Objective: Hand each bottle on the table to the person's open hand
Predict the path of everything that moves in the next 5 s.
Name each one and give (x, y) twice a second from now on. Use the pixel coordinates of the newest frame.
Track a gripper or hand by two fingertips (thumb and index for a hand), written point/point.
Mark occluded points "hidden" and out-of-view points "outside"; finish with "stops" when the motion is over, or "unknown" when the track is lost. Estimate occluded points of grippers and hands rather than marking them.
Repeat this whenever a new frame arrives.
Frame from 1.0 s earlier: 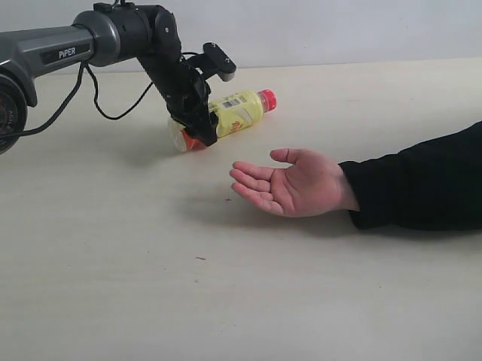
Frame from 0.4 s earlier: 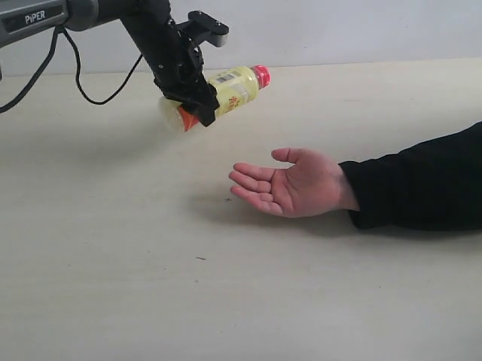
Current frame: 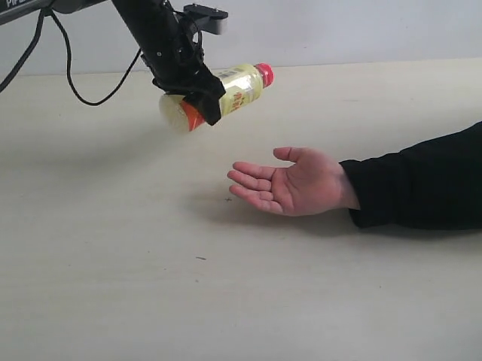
yellow bottle with red cap: (215, 96) (263, 109) (280, 118) (281, 129) (282, 147) (293, 155) (342, 150) (463, 129) hidden hidden hidden
person's hand: (274, 152)/(233, 165) (278, 150)/(232, 166) (282, 145)/(230, 162) (283, 143)/(232, 157) (285, 147)/(234, 161) (299, 141)/(253, 151) (342, 120)/(315, 132) (426, 89)/(441, 121) outside outside outside
robot's left gripper: (200, 114)/(223, 129) (243, 128)/(273, 146) (272, 153)/(322, 165) (264, 160)/(314, 162) (276, 177)/(331, 179) (267, 167)/(346, 186) (273, 117)/(348, 138) (254, 161)/(255, 161) (238, 196)/(239, 197) (206, 221)/(207, 222) (109, 154)/(110, 155)

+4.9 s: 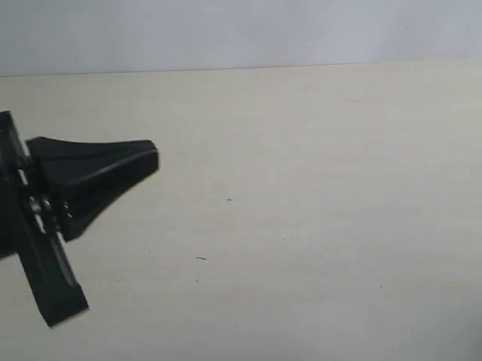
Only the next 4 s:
robot's left gripper: (156, 173)/(157, 175) outside outside outside outside outside outside stops

